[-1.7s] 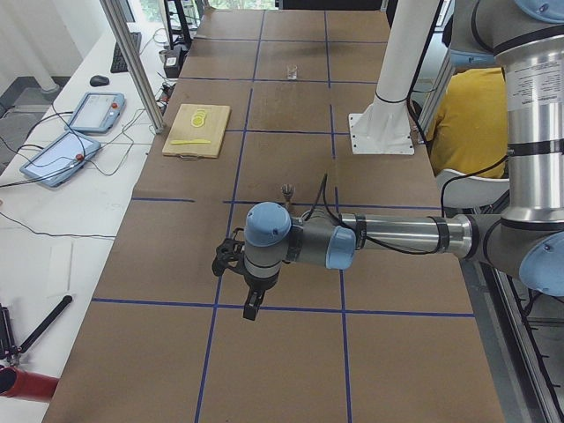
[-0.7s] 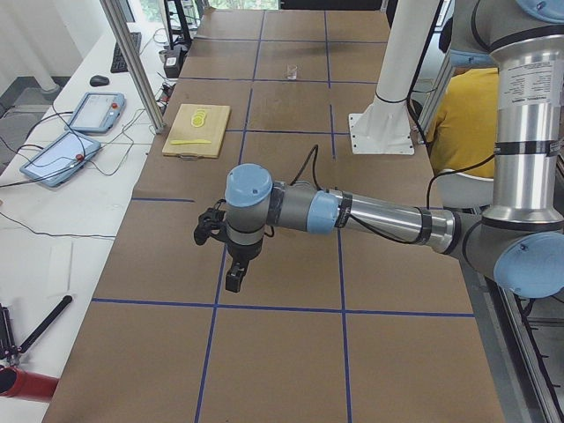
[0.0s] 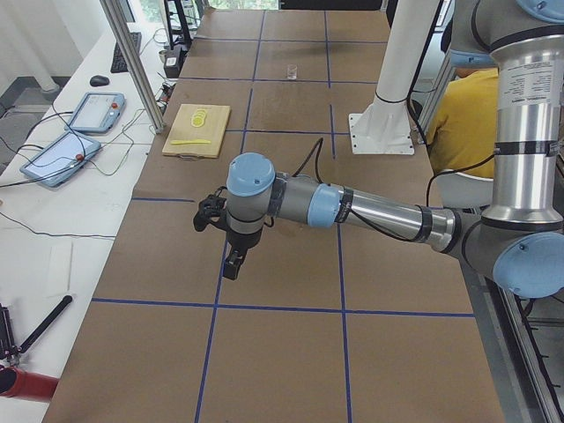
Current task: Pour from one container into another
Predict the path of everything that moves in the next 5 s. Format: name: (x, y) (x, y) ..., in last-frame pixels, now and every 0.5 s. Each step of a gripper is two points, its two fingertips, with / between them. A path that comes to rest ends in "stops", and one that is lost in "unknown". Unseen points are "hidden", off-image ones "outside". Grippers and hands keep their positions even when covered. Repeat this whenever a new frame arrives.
robot's left gripper: (233, 275)/(247, 247) (235, 211)/(250, 185) (250, 197)/(262, 175) (273, 198)/(279, 178) (284, 199)/(290, 179) (288, 203)/(293, 185) (288, 206)/(292, 188) (286, 211)/(290, 193) (285, 208)/(288, 192) (283, 208)/(285, 196) (282, 204)/(283, 197)
robot's right gripper: (283, 10)/(282, 4) (287, 14)/(285, 9) (286, 18)/(284, 13) stops

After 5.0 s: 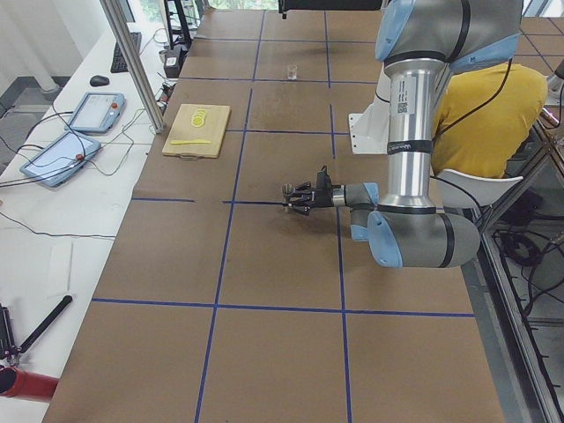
metal jigger: (287, 198) (288, 194) (288, 189) (288, 185) (289, 184) (288, 178) (287, 167) (286, 157) (282, 141) (279, 131) (278, 130)
robot's left gripper: (282, 204)/(283, 197) (282, 203)/(283, 199) (282, 193)/(283, 189) (284, 190)/(285, 186) (284, 189)/(286, 185) (285, 189)/(286, 184) (285, 181)/(286, 177) (281, 157)/(283, 153) (276, 139)/(279, 137) (273, 136)/(276, 133) (273, 134)/(276, 132)
robot's right gripper: (284, 19)/(281, 14) (283, 20)/(280, 15) (277, 19)/(274, 15) (274, 41)/(270, 36) (289, 55)/(285, 48) (298, 59)/(294, 51) (303, 64)/(301, 55) (303, 67)/(301, 59) (303, 73)/(301, 65) (299, 76)/(298, 67) (293, 76)/(293, 68)

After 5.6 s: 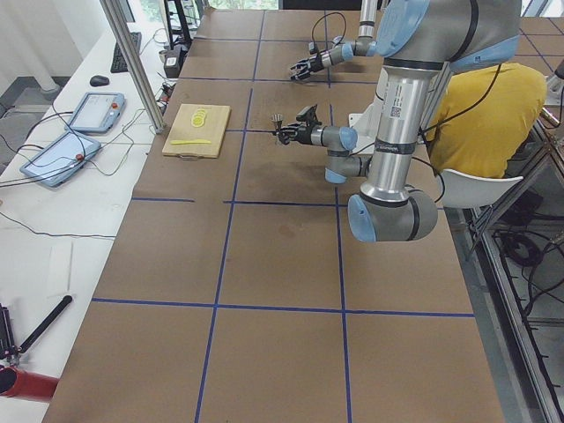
metal jigger: (278, 129) (278, 128) (278, 127) (280, 124) (286, 111) (288, 105) (287, 107) (285, 107) (285, 106) stops
small clear glass: (292, 72) (291, 72) (290, 71) (288, 70) (285, 67) stops
robot's left gripper: (273, 133)/(276, 131) (273, 133)/(276, 130) (273, 132)/(276, 129) (275, 129)/(277, 127) (284, 113)/(287, 111) (284, 111)/(287, 109) (282, 113)/(285, 111) (283, 111)/(286, 109) stops
robot's right gripper: (289, 78)/(290, 70) (288, 80)/(289, 72) (286, 78)/(286, 73) (284, 74)/(283, 69) (280, 74)/(279, 68) (279, 68)/(276, 62) (273, 71)/(270, 64) (272, 74)/(269, 64) (275, 78)/(271, 68) stops

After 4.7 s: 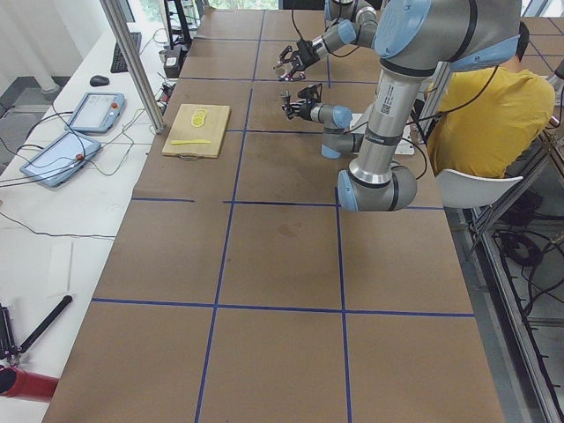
metal jigger: (285, 103) (286, 103) (286, 102) (286, 102) (286, 101) (286, 101) (286, 101) (286, 101) (286, 103) (283, 110) (280, 116)

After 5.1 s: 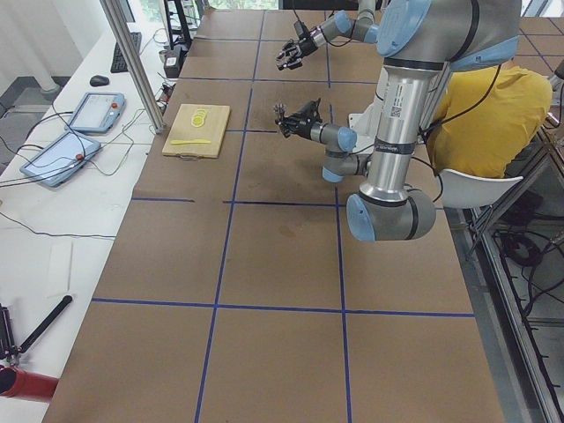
metal jigger: (279, 118) (283, 147) (286, 176) (289, 205) (290, 210) (292, 213) (293, 214) (294, 216) (296, 216) stops
robot's left gripper: (276, 121)/(279, 119) (277, 168)/(281, 164) (276, 198)/(279, 194) (285, 210)/(287, 206) (287, 214)/(290, 210) (288, 216)/(291, 212) (289, 216)/(291, 212) (290, 218)/(293, 214) (292, 219)/(294, 214) (292, 221)/(296, 213) (292, 226)/(300, 211)

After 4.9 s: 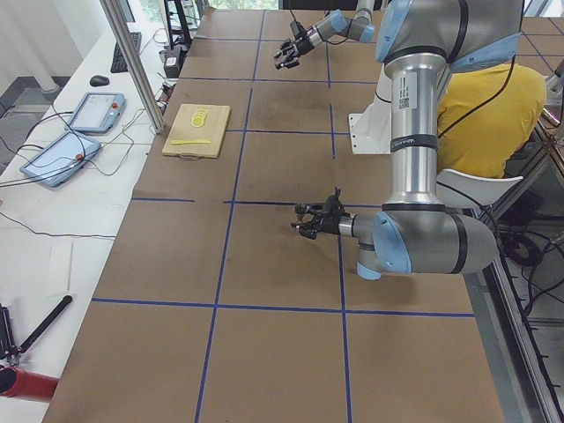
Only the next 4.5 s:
small clear glass: (278, 61) (278, 61) (278, 61) (278, 61) (278, 63) (279, 62) (280, 62) (281, 64) (282, 69) (283, 73)
robot's left gripper: (292, 223)/(297, 212) (295, 232)/(306, 214) (307, 234)/(321, 217) (315, 257)/(331, 239) (285, 278)/(300, 259) (223, 267)/(240, 249) (189, 246)/(209, 225) (198, 233)/(215, 209) (222, 252)/(235, 225) (225, 255)/(237, 227)
robot's right gripper: (274, 66)/(272, 59) (274, 66)/(272, 58) (274, 66)/(272, 59) (274, 66)/(272, 59) (274, 68)/(272, 60) (273, 75)/(271, 68) (275, 72)/(273, 65) (276, 66)/(276, 60) (276, 67)/(276, 63) (283, 74)/(282, 68)

